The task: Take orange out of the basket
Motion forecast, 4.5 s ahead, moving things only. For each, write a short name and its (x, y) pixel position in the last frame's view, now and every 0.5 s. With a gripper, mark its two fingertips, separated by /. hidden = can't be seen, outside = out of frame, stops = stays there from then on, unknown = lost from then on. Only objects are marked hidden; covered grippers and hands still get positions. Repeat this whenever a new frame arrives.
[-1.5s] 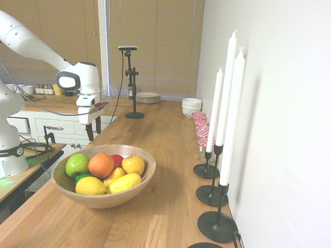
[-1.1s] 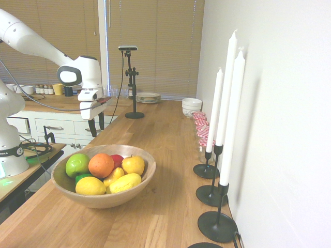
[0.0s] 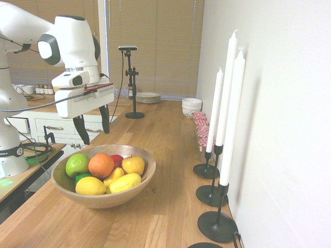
orange: (101, 165) (101, 165) (101, 165) (101, 165) (112, 138) (128, 99) (127, 119) (126, 138) (124, 143) (124, 144)
robot gripper: (87, 144)/(107, 133) (91, 163)/(111, 150) (93, 177)/(112, 163) (95, 178)/(111, 164) (107, 147)/(120, 134) (127, 104)/(133, 95) (126, 124)/(131, 116) (126, 143)/(130, 135) (124, 149)/(128, 140) (123, 150)/(128, 141)

